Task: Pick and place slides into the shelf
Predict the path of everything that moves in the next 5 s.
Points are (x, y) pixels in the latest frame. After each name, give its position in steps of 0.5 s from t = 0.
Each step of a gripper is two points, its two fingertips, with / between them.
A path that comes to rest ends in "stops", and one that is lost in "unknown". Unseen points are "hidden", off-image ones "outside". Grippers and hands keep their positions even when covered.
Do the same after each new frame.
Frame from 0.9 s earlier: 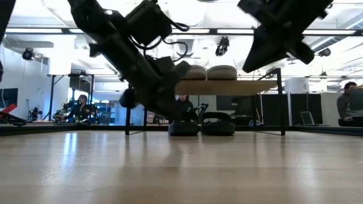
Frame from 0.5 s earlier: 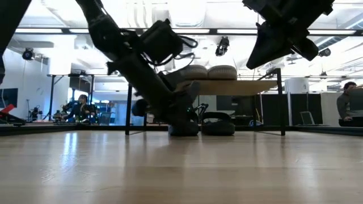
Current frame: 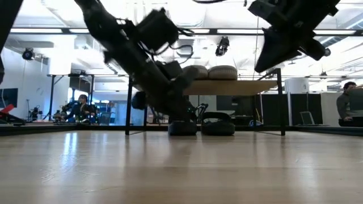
robot's left gripper: (185, 116)/(186, 116) (165, 21)/(166, 19) outside outside outside (82, 11)/(81, 10) (84, 29)/(83, 28) (89, 44)/(89, 43) (91, 51)/(90, 50) (91, 54)/(91, 53) (92, 56)/(91, 54)
robot's right gripper: (255, 70)/(255, 70) (257, 49)/(257, 49) (288, 34)/(288, 34) (294, 4)/(294, 4) (297, 2)/(297, 2) (299, 22)/(299, 22) (292, 39)/(292, 39) (292, 44)/(292, 44) (291, 51)/(291, 51) stops

